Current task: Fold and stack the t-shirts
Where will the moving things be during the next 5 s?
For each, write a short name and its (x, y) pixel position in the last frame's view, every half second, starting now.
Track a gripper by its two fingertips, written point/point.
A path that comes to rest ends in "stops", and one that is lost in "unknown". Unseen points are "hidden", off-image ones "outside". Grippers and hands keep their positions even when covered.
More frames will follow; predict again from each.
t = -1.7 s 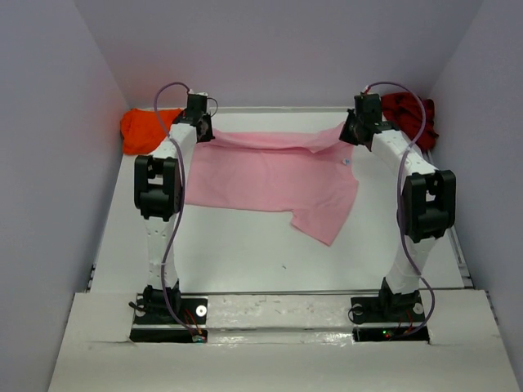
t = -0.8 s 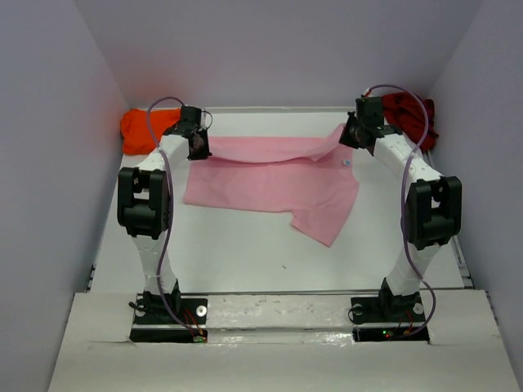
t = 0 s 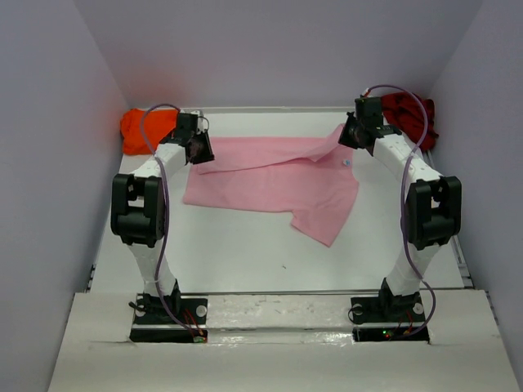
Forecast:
left gripper: (197, 164)/(214, 159) (191, 171)/(213, 159) (188, 174)/(212, 160) (192, 175)/(211, 165) (201, 172)/(210, 167) (201, 149)/(205, 147) (200, 132)/(204, 131) (201, 120)/(205, 118) (201, 128)/(205, 126) (201, 142)/(204, 140) (197, 142)/(201, 140)
right gripper: (338, 143)/(342, 145) (338, 143)/(342, 146) (338, 144)/(342, 146) (338, 144)/(342, 146) (338, 144)/(342, 146) (339, 145)/(342, 147) (338, 145)/(341, 148) (336, 141)/(339, 143) (334, 141)/(338, 144) (333, 147)/(336, 150) (331, 152)/(335, 154)

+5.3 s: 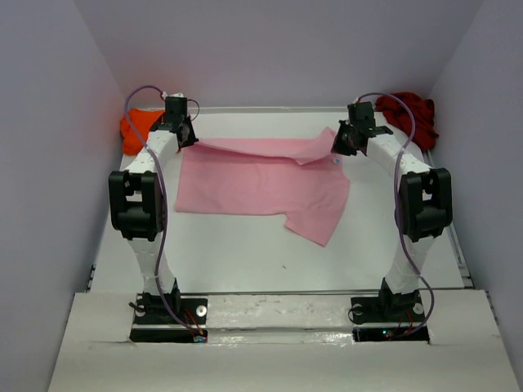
left gripper: (195, 142)/(199, 140) (196, 151)/(200, 150) (194, 124)/(198, 121) (196, 124)/(200, 122) (199, 137)/(202, 135) (195, 138)/(199, 136) (188, 143)/(197, 139) (177, 162)/(201, 154) (171, 159)/(200, 147) (173, 152)/(202, 138) (180, 155)/(208, 141)
right gripper: (331, 151)/(334, 154) (331, 148)/(334, 151) (329, 124)/(333, 127) (323, 123)/(326, 126) (319, 134)/(322, 136) (322, 135)/(326, 137) (325, 137)/(329, 140) (326, 142)/(329, 144) (327, 152)/(330, 153) (327, 165)/(332, 167) (319, 166)/(335, 171)

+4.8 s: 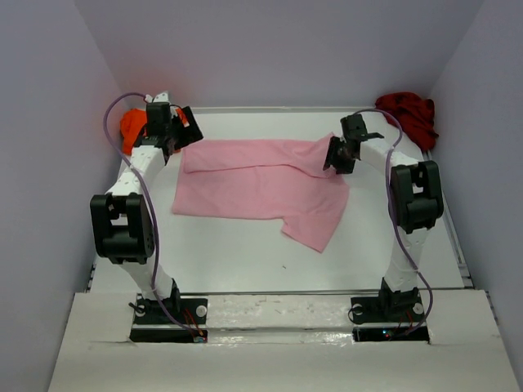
pink t-shirt: (264, 185) (264, 185) (265, 185) (269, 185) (284, 186) (284, 181) (284, 181) (284, 180) (285, 177) stops
left gripper: (174, 152)/(203, 138) (188, 159)/(217, 147) (199, 165)/(228, 153) (202, 164)/(231, 153) (215, 163)/(246, 154) (217, 150)/(248, 142) (217, 150)/(248, 143) (215, 151)/(246, 144) (210, 148)/(241, 140) (201, 141)/(232, 132) (194, 156)/(225, 146)
right gripper: (324, 169)/(338, 174) (313, 160)/(329, 166) (305, 154)/(322, 160) (311, 154)/(328, 160) (331, 138)/(347, 146) (330, 139)/(346, 145) (335, 136)/(351, 145) (333, 145)/(349, 152) (331, 143)/(347, 151) (334, 134)/(352, 143) (337, 153)/(357, 164)

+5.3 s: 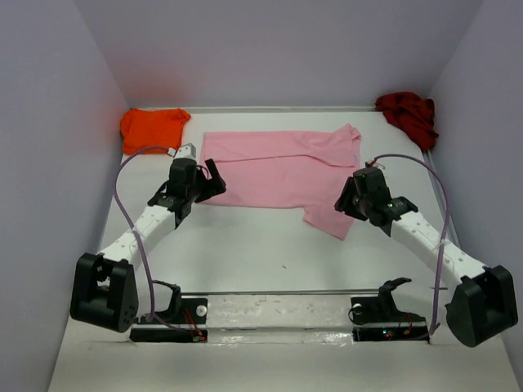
left gripper: (196, 202)/(226, 190) (204, 207)/(232, 194) (205, 204)/(233, 192) (205, 202)/(233, 189) (204, 201)/(233, 188) (204, 201)/(233, 188) (203, 204)/(231, 191) (201, 212)/(226, 199) (203, 211)/(228, 194) (201, 207)/(220, 192) (203, 203)/(213, 195)
right gripper: (335, 208)/(355, 218) (328, 232)/(348, 240) (332, 234)/(351, 243) (334, 236)/(353, 246) (333, 236)/(349, 244) (332, 234)/(345, 241) (331, 232)/(341, 238) (330, 229)/(337, 234) stops

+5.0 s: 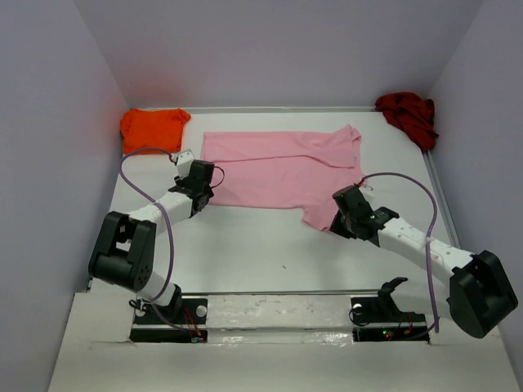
pink t-shirt: (285, 175) (285, 175) (285, 175) (284, 173) (284, 170) (283, 167) (282, 163) (282, 160) (281, 157) (280, 157) (273, 154)
left gripper: (203, 203)/(213, 195) (205, 202)/(213, 196) (207, 200)/(213, 196) (208, 197)/(212, 194) (208, 190)/(212, 188) (207, 184)/(211, 182) (208, 172)/(212, 170) (209, 158)/(213, 155) (210, 155)/(214, 152) (212, 148)/(216, 145) (208, 143)/(214, 140)
right gripper: (330, 229)/(335, 233) (331, 229)/(335, 232) (332, 229)/(336, 232) (334, 223)/(337, 226) (338, 210)/(341, 213) (342, 197)/(345, 200) (338, 183)/(341, 185) (331, 167)/(334, 170) (329, 151)/(332, 154) (321, 146)/(324, 148) (317, 146)/(324, 149)

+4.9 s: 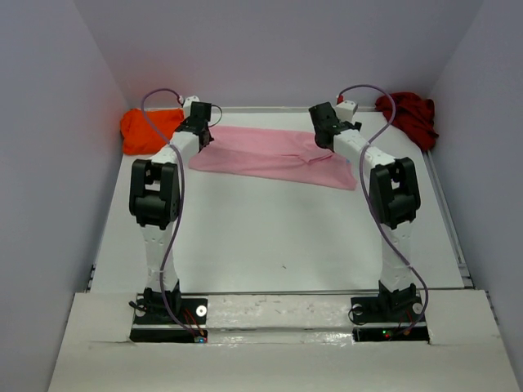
pink t-shirt: (274, 154) (271, 154) (271, 154) (272, 154) (272, 154) (273, 154) (273, 162) (272, 171) (273, 176) (273, 181) (274, 185)
left gripper: (209, 142)/(213, 140) (201, 149)/(217, 144) (196, 140)/(221, 134) (201, 147)/(227, 141) (205, 154)/(233, 149) (210, 160)/(239, 156) (215, 179)/(245, 175) (219, 198)/(251, 194) (220, 212)/(252, 208) (221, 226)/(254, 222) (222, 236)/(256, 233)
right gripper: (318, 145)/(323, 148) (315, 147)/(328, 152) (311, 149)/(332, 155) (308, 151)/(332, 158) (305, 153)/(332, 161) (302, 155)/(332, 163) (302, 154)/(331, 161) (302, 152)/(330, 159) (301, 150)/(330, 156) (300, 148)/(330, 154) (298, 144)/(328, 149)

